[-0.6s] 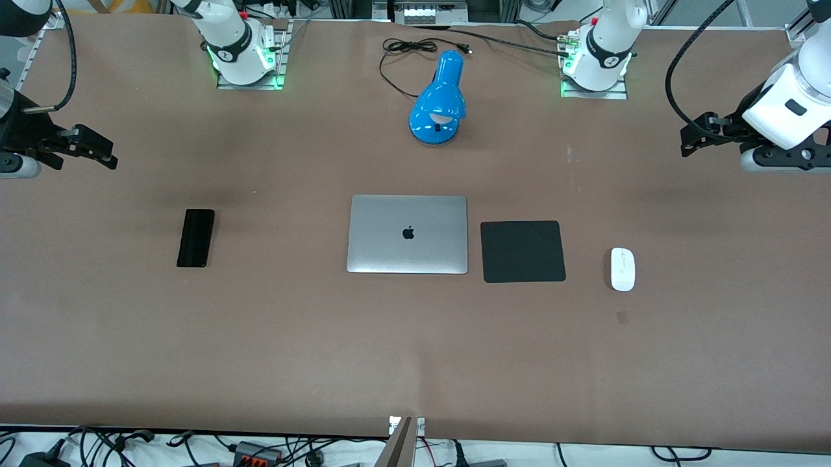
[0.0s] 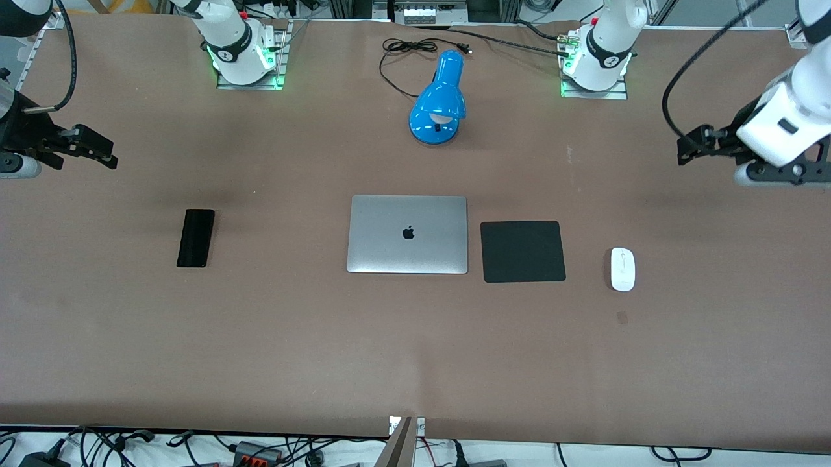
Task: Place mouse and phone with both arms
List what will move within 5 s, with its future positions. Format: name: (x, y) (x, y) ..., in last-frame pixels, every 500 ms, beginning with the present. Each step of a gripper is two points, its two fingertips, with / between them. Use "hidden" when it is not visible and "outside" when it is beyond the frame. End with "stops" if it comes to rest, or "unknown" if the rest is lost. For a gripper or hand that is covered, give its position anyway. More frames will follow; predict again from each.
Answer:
black phone: (196, 237) (196, 237) (196, 237) (196, 237) (196, 237) (196, 237) (196, 237) (196, 237) (198, 234) (253, 233) (300, 233)
white mouse: (622, 269) (622, 269) (622, 269) (622, 269) (622, 269) (621, 269) (611, 268) (593, 265) (542, 252) (536, 250) (534, 249)
robot's left gripper: (680, 161)/(733, 161) (641, 213)/(685, 214) (604, 261)/(640, 263) (609, 269)/(643, 274) (603, 266)/(637, 271) (603, 265)/(632, 270) (610, 270)/(631, 274) (578, 264)/(600, 268) (524, 249)/(546, 252) (524, 248)/(546, 251) (518, 246)/(540, 248)
robot's right gripper: (63, 165)/(113, 165) (84, 185)/(130, 184) (138, 223)/(176, 223) (163, 236)/(196, 238) (175, 238)/(206, 239) (177, 238)/(209, 239) (179, 237)/(210, 239) (181, 237)/(211, 238) (185, 233)/(211, 233) (230, 238)/(258, 238) (287, 233)/(314, 234)

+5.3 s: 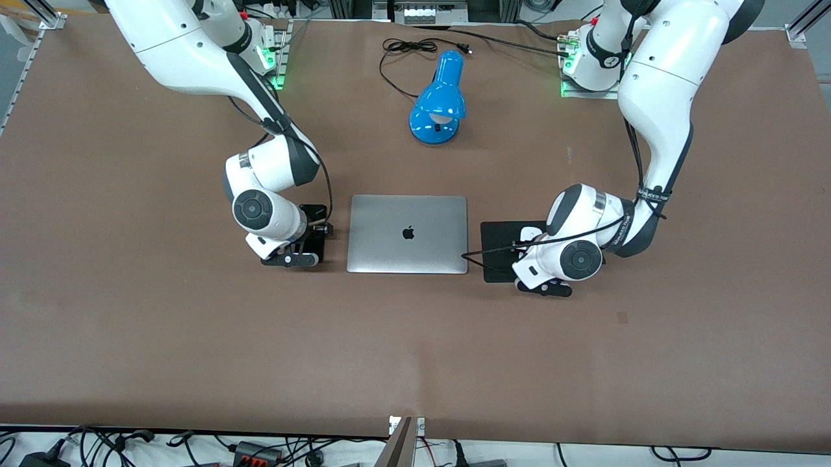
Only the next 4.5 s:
robot's left gripper: (518, 245)/(539, 248) (524, 251)/(557, 254) (584, 253)/(625, 253) (678, 215)/(726, 208) (665, 178)/(714, 173) (663, 169)/(711, 160) (666, 172)/(715, 164) (672, 172)/(723, 169) stops
robot's right gripper: (297, 233)/(324, 233) (301, 232)/(327, 232) (292, 239)/(326, 239) (219, 231)/(263, 233) (123, 235)/(170, 239) (32, 225)/(85, 227) (38, 207)/(90, 209) (53, 184)/(104, 184) stops

